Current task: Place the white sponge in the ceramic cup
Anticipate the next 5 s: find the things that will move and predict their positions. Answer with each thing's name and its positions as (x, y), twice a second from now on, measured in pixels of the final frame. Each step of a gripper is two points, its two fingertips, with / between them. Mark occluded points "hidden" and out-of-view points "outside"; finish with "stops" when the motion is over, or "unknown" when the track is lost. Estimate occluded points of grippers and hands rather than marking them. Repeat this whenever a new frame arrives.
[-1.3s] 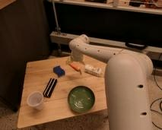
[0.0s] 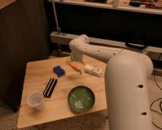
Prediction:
blue sponge: (59, 71) (59, 71) (59, 71) (59, 71) (59, 71) (59, 71) (59, 71) (59, 71) (59, 71) (58, 69) (53, 73)
robot's right gripper: (67, 63)/(83, 63) (67, 63)/(82, 63) (61, 60)/(76, 56) (48, 62)/(62, 55) (43, 63)/(57, 57) (46, 65)/(59, 59) (47, 68)/(60, 63) (48, 70)/(61, 65) (52, 70)/(58, 68) (54, 65)/(55, 64) (53, 63)/(54, 62)

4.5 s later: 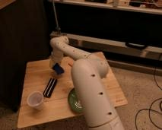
blue sponge: (58, 69) (53, 73) (49, 77) (44, 80) (40, 85) (35, 89) (32, 93) (31, 96) (31, 96) (35, 92) (35, 97)
robot's right gripper: (54, 65)/(55, 64) (53, 63)/(54, 62) (47, 71)/(47, 70) (40, 77)/(41, 76) (32, 81)/(33, 80) (27, 84)/(28, 83) (27, 91)/(27, 89) (24, 92)/(25, 90) (24, 99)/(26, 85) (32, 98)/(32, 81) (36, 94)/(36, 78)

